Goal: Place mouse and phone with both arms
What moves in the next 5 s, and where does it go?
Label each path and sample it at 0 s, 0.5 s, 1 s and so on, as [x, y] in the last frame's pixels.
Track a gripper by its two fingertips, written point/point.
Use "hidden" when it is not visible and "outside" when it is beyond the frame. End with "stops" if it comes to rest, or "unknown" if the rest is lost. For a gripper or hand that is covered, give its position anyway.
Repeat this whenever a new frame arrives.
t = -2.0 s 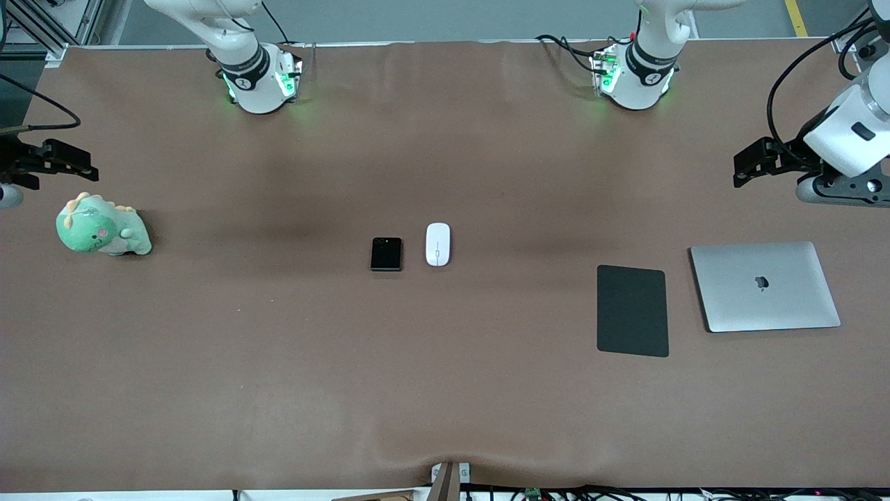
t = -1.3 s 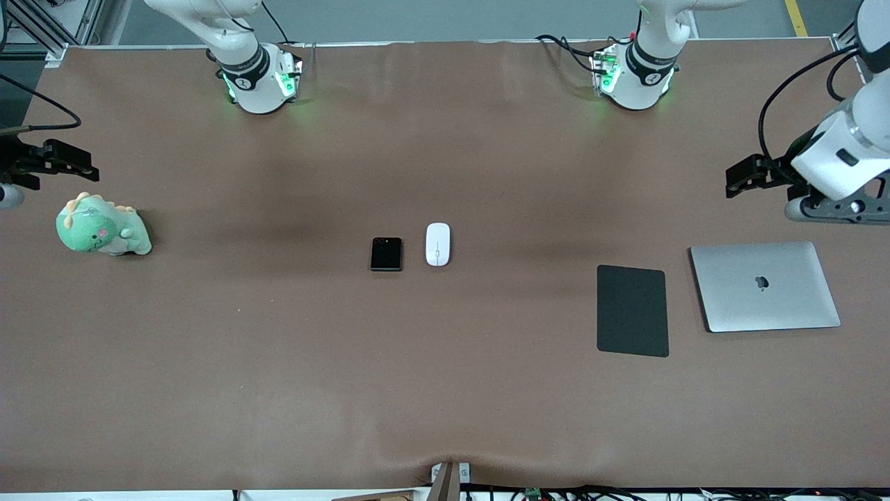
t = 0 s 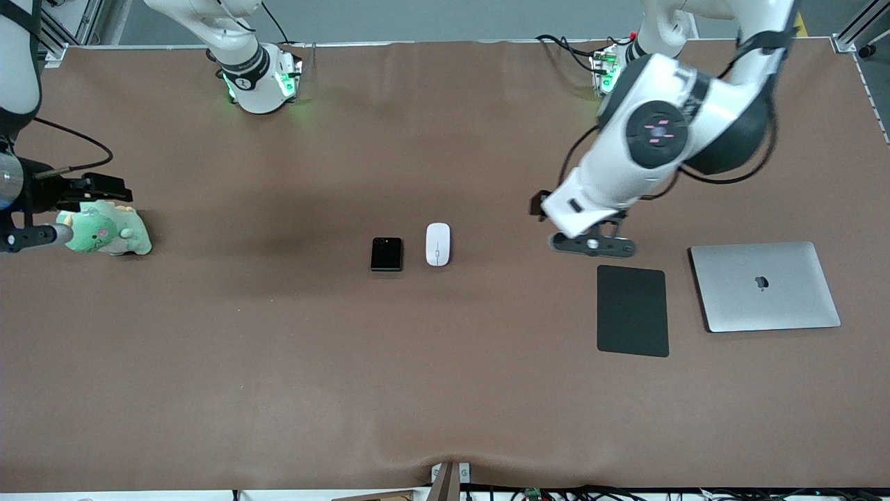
white computer mouse: [438, 244] [438, 244] [438, 244] [438, 244] [438, 244] [438, 245] [440, 256] [474, 272] [509, 283] hidden hidden
robot's left gripper: [542, 217]/[589, 223] [453, 223]/[494, 225] [427, 230]/[464, 233] [424, 231]/[460, 232] [417, 240]/[452, 240] [421, 244]/[449, 244] [424, 255]/[447, 255] [455, 270]/[481, 267] [502, 283]/[530, 278] [563, 294]/[591, 291] [620, 296]/[647, 296]
robot's right gripper: [82, 206]/[130, 197] [88, 230]/[136, 221] [94, 252]/[141, 243] [114, 265]/[158, 257] [151, 270]/[189, 262] [204, 274]/[240, 267] [257, 267]/[292, 262] [319, 262]/[354, 261] [355, 263]/[389, 263] [367, 261]/[401, 260] [373, 261]/[401, 261]

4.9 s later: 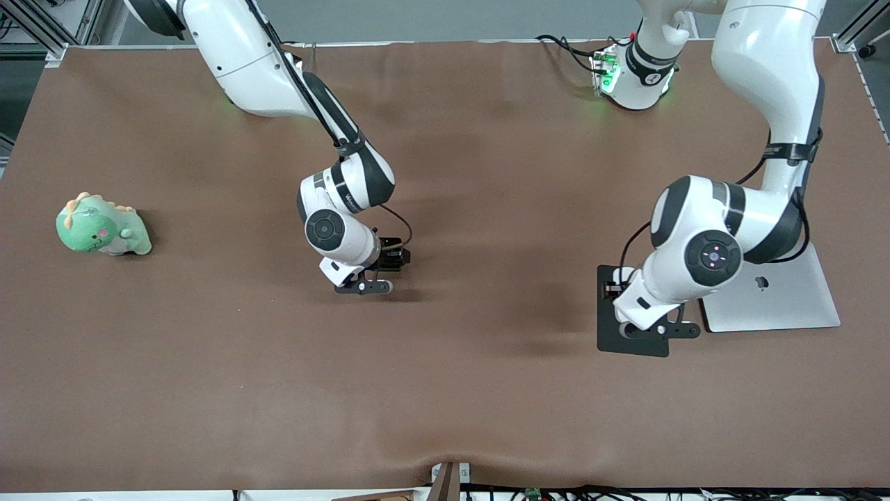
small black phone: [387, 253] [358, 266] [306, 276] [233, 270] [201, 260] stops
robot's left gripper: [612, 296]/[640, 296] [613, 298]/[638, 299] [628, 307]/[652, 308] [623, 308]/[646, 310] [621, 312]/[659, 314] [661, 292]/[705, 294] [692, 244]/[743, 246] [710, 207]/[766, 210] [709, 190]/[765, 194] [720, 190]/[777, 194] [721, 191]/[779, 194]
robot's right gripper: [371, 262]/[403, 261] [360, 265]/[388, 267] [291, 284]/[319, 287] [216, 281]/[244, 280] [182, 268]/[209, 267] [186, 265]/[213, 263] [185, 268]/[218, 265] [125, 294]/[166, 289] [36, 299]/[90, 293] outside/[54, 207] [35, 177]/[88, 173]

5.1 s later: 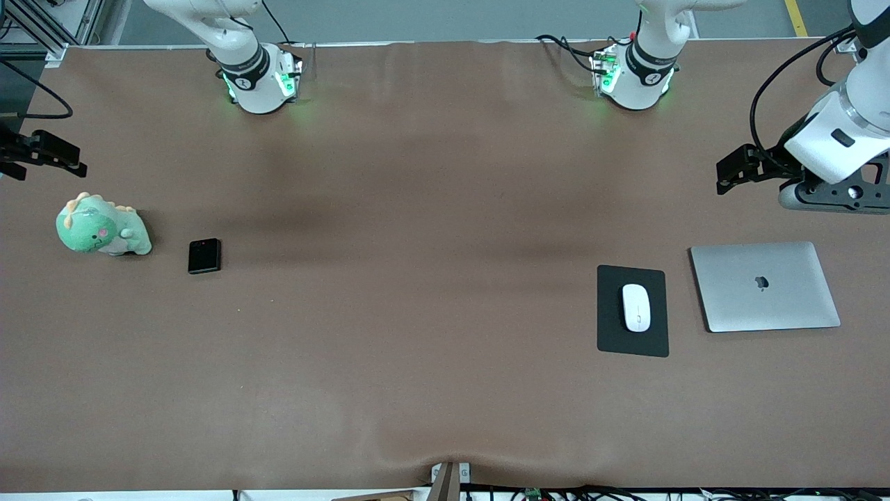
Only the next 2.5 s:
robot's right gripper: [29, 176]/[85, 173] [20, 179]/[76, 174] [27, 182]/[82, 177] [17, 180]/[73, 175] outside/[58, 184] outside/[64, 188]

